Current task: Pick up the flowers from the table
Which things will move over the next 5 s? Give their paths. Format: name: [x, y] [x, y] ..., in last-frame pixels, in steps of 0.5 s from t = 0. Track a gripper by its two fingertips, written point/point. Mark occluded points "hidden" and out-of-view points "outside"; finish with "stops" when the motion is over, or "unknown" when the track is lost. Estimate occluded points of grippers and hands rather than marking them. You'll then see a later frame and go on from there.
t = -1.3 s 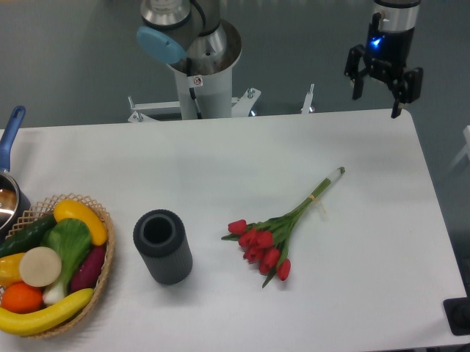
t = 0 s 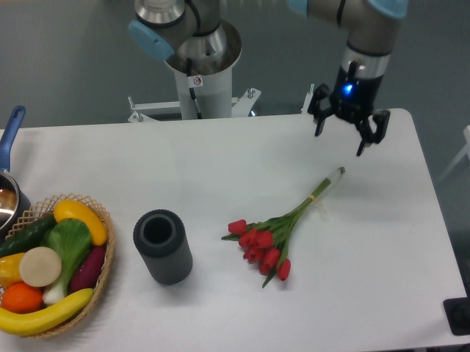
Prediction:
bouquet of red tulips: [280, 228] [280, 228] [280, 228] [280, 228] [280, 228] [279, 228] [278, 227] [278, 227] [283, 224] [275, 216] [256, 197]
gripper: [357, 153]/[318, 136] [328, 200]/[294, 180] [314, 216]/[282, 194] [307, 225]/[276, 203] [299, 229]/[268, 208] [297, 232]/[267, 212] [291, 231]/[273, 218] [289, 228]/[279, 222] [295, 225]/[285, 219] [294, 214]/[282, 209] [276, 200]/[262, 193]

